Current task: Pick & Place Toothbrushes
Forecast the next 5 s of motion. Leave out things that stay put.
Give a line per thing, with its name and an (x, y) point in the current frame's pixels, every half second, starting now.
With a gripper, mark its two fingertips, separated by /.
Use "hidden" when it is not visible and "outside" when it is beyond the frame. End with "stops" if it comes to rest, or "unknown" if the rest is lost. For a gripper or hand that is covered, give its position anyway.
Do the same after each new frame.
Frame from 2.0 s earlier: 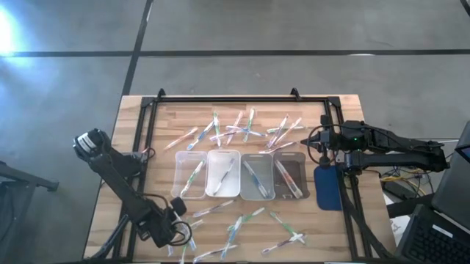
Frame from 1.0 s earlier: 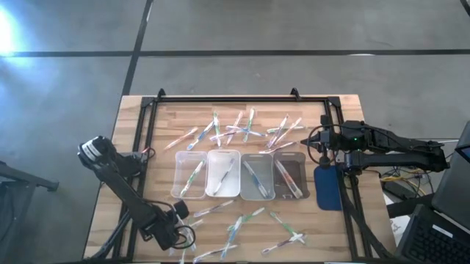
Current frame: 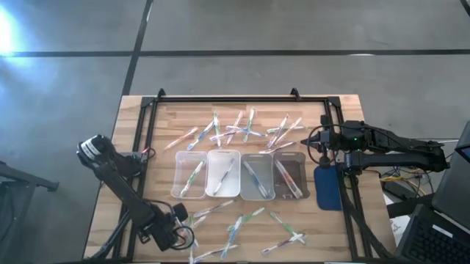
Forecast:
purple wrapped toothbrush: (176, 233) (184, 230) (205, 200) (228, 169) (228, 158) (225, 155) (224, 160) (224, 168) (224, 172) stops
robot's left gripper: (169, 227)/(167, 228) (176, 232)/(174, 233) (209, 200)/(209, 202) (227, 163)/(228, 165) (227, 155)/(228, 156) (223, 161)/(224, 162) (223, 172)/(224, 172) (222, 176)/(224, 177) (222, 179)/(223, 180) stops

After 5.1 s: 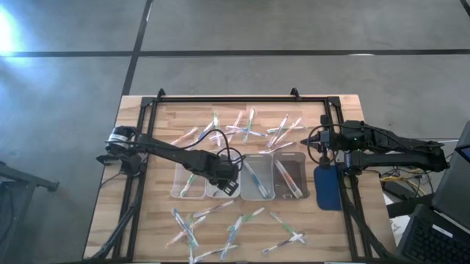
robot's left gripper: (222, 180)/(225, 183) (222, 178)/(227, 183) (220, 175)/(224, 180) (194, 194)/(199, 199) (186, 164)/(191, 169) (199, 119)/(205, 123) (209, 103)/(215, 106) (213, 109)/(219, 110) (214, 118)/(220, 119) (215, 127)/(221, 127) (214, 129)/(220, 130)

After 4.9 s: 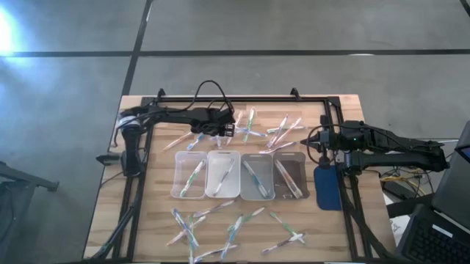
green wrapped toothbrush: (217, 130) (217, 130) (218, 127) (220, 124) (223, 120) (224, 113) (223, 107) (210, 119) (202, 138) (198, 151) (195, 162)
robot's left gripper: (214, 129)/(220, 130) (214, 129)/(219, 129) (216, 128)/(218, 128) (216, 124)/(219, 124) (219, 119)/(221, 120) (213, 109)/(214, 111) (218, 108)/(220, 109) (205, 128)/(207, 130) (199, 145)/(201, 146) (193, 157)/(195, 158) (190, 166)/(192, 167)

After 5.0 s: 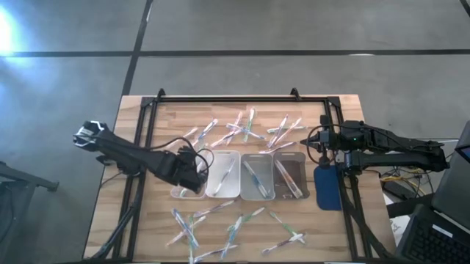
green wrapped toothbrush: (195, 162) (195, 167) (194, 172) (192, 174) stops
robot's left gripper: (190, 166)/(192, 167) (188, 171)/(191, 172) (190, 172)/(192, 173) (189, 175)/(191, 177) (190, 177)/(192, 178) (188, 177)/(192, 179) (187, 177)/(193, 182) (189, 176)/(195, 181) (194, 151)/(199, 157) (187, 129)/(193, 135) (182, 122)/(187, 127)

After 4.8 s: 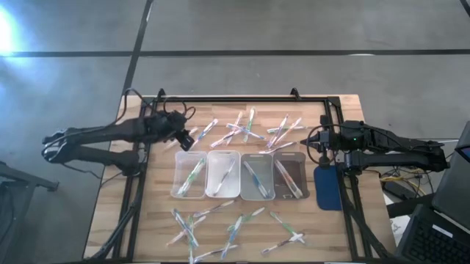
pink wrapped toothbrush: (181, 139) (181, 139) (181, 139) (181, 139) (181, 139) (182, 135) (182, 131) (183, 127) (204, 118) (226, 124) (243, 128)
robot's left gripper: (184, 125)/(189, 130) (177, 120)/(181, 125) (174, 125)/(178, 130) (180, 131)/(184, 136) (178, 136)/(181, 140) (177, 136)/(180, 141) (179, 138)/(180, 138) (183, 126)/(183, 127) (201, 113)/(202, 113) (222, 127)/(222, 128) (244, 126)/(244, 126)

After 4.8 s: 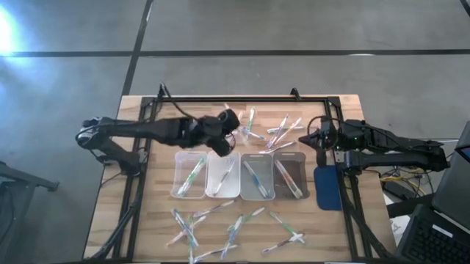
pink wrapped toothbrush: (237, 125) (250, 132) (264, 139) (272, 143) (272, 144) (273, 147) (274, 147) (281, 144) (288, 151) (292, 160) (291, 167)
robot's left gripper: (237, 123)/(237, 123) (254, 131)/(254, 131) (272, 139)/(271, 139) (273, 141)/(272, 141) (273, 143)/(273, 143) (273, 145)/(273, 144) (274, 145)/(271, 144) (267, 134)/(264, 137) (243, 148)/(241, 157) (228, 136)/(229, 145) (213, 131)/(214, 139)
robot's right gripper: (298, 140)/(298, 139) (297, 136)/(297, 136) (294, 137)/(294, 132) (282, 138)/(282, 130) (271, 138)/(272, 129) (265, 140)/(265, 133) (266, 138)/(266, 137) (271, 139)/(271, 138) (277, 145)/(278, 144) (277, 153)/(277, 152) (278, 158)/(278, 158)

